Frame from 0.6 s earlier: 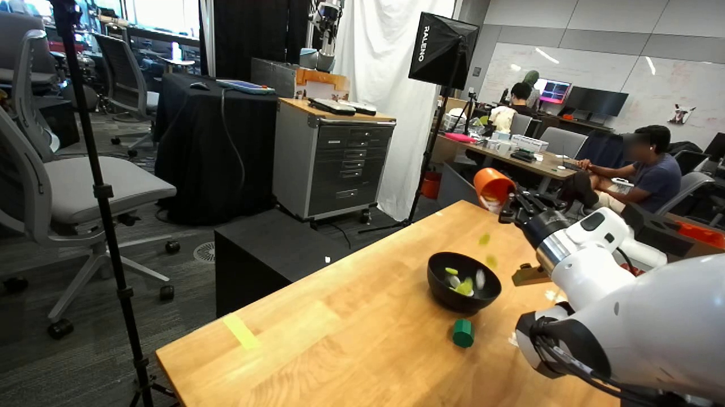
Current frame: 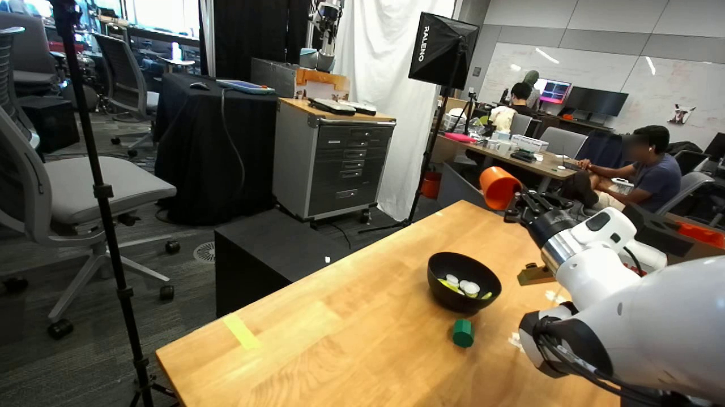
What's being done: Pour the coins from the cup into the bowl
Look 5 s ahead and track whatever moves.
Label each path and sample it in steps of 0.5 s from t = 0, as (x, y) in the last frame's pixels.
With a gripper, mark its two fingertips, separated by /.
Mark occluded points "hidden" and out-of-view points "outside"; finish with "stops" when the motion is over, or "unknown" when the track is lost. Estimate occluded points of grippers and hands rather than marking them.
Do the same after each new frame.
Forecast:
orange plastic cup: (500, 188) (508, 204) (517, 221) (523, 229) (523, 224) (518, 221) (522, 220) (530, 223) (533, 226) (539, 233) (541, 249)
gripper: (519, 188)/(517, 188) (521, 187)/(519, 188) (529, 206)/(527, 206) (539, 232)/(538, 232) (537, 226)/(535, 226) (530, 225)/(528, 224) (532, 224)/(530, 224) (548, 226)/(547, 225) (548, 222)/(546, 222) (555, 225)/(553, 225) (557, 242)/(555, 241)

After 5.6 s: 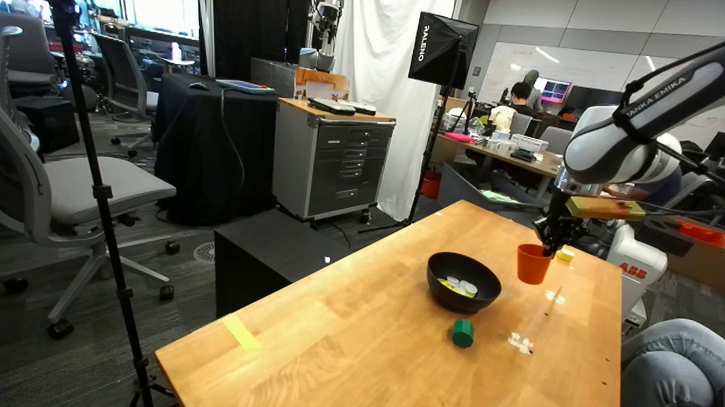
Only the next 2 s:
orange plastic cup: (534, 263) (525, 275) stops
gripper: (549, 257)/(547, 257) (540, 273)/(539, 272) (544, 275)/(537, 274) (556, 278)/(529, 271) (563, 264)/(529, 255)

